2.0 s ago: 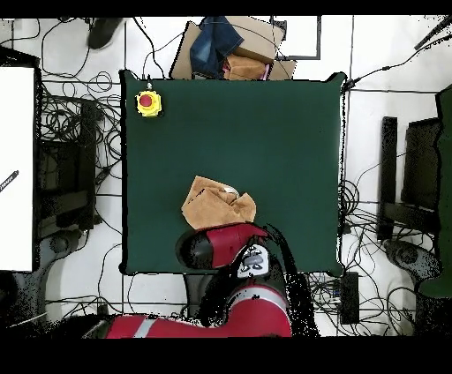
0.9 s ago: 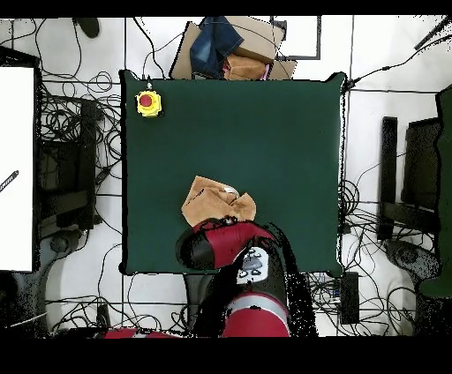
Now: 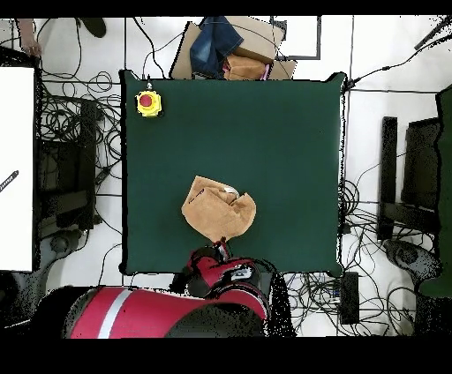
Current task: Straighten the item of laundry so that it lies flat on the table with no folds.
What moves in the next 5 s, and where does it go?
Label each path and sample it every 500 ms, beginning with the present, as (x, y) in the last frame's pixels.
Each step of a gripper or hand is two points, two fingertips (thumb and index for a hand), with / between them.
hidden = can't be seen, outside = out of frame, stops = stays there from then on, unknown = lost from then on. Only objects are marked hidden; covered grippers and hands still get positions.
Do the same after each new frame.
human hand: (40, 50)/(37, 57) (51, 31)/(50, 40) outside outside outside outside outside outside outside outside outside
gripper: (210, 243)/(221, 237) (216, 249)/(226, 244) (223, 240)/(233, 235) (224, 231)/(234, 226) (224, 230)/(234, 226) (222, 227)/(233, 223) (222, 224)/(233, 219) (221, 218)/(232, 214) (216, 217)/(227, 212) (217, 216)/(228, 211) (223, 214)/(234, 210)

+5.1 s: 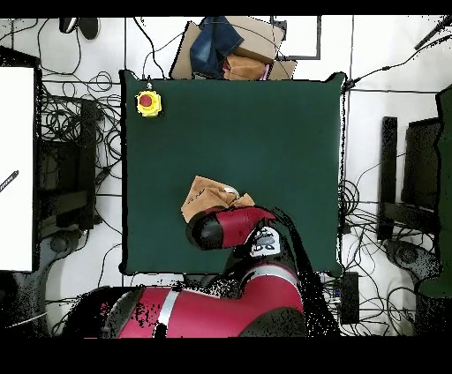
gripper: (223, 214)/(235, 209) (222, 214)/(233, 210) (218, 213)/(229, 209) (218, 213)/(228, 209) (218, 213)/(228, 209) (218, 212)/(226, 209) (222, 211)/(222, 211) (222, 211)/(223, 211) (226, 215)/(226, 215) (227, 212)/(227, 212) (223, 211)/(224, 211)

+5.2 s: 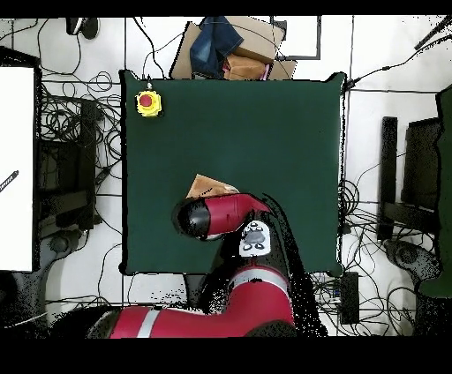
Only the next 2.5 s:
tan cloth: (216, 202) (209, 201) (208, 198) (203, 195) (198, 195) (191, 192)
gripper: (221, 213)/(221, 213) (215, 222)/(215, 222) (212, 218)/(212, 218) (207, 211)/(208, 211) (204, 212)/(205, 212) (194, 207)/(194, 207)

